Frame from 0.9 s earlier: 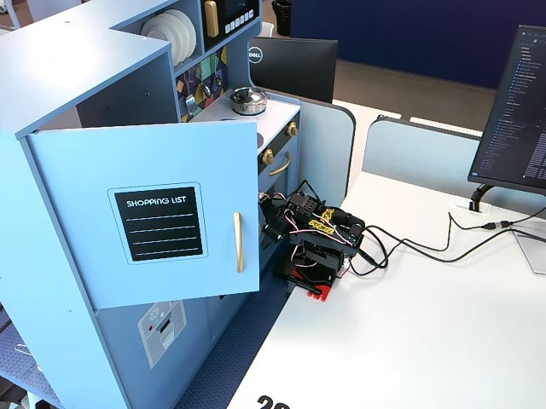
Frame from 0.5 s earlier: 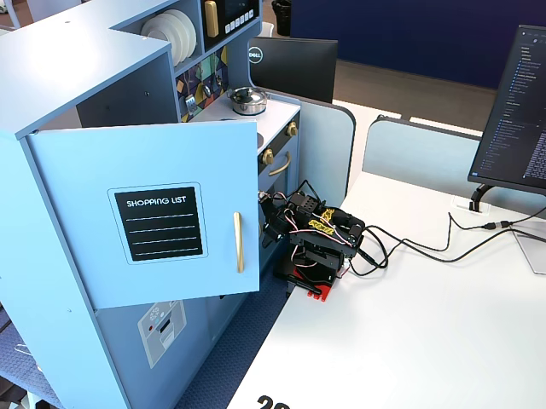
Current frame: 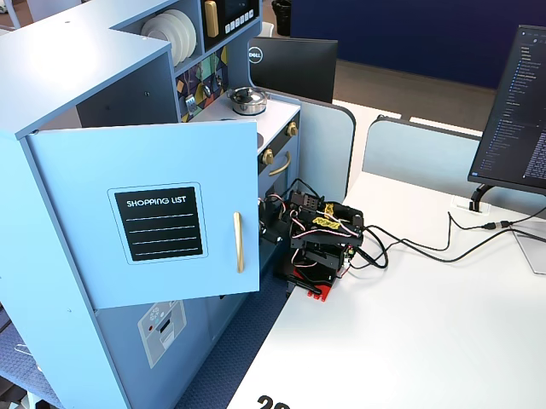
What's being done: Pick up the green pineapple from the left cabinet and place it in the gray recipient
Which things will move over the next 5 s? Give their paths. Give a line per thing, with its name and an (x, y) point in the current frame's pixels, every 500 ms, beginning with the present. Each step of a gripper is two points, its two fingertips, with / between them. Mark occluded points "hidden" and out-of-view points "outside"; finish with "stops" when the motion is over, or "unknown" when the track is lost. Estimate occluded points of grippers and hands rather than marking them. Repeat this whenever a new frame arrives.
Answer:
green toy pineapple: hidden hidden hidden hidden hidden hidden hidden hidden (234, 118) (206, 123) hidden
black robot gripper: (234, 240)/(236, 233) (220, 233)/(219, 220) (205, 230)/(203, 210) (193, 230)/(191, 210) (182, 229)/(181, 212) (182, 223)/(182, 211) (193, 213)/(194, 201) (221, 175)/(223, 163) (224, 129)/(232, 118) (199, 134)/(206, 124) (188, 149)/(201, 132)

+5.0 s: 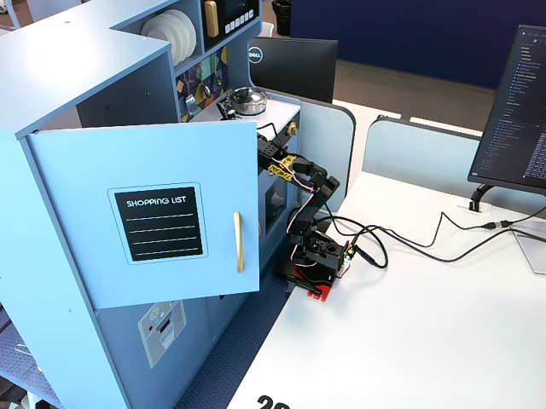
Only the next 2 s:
black robot gripper: (188, 149)/(201, 132) (219, 158)/(228, 141) (232, 209)/(237, 200) (240, 239)/(244, 234) (241, 237)/(245, 232)

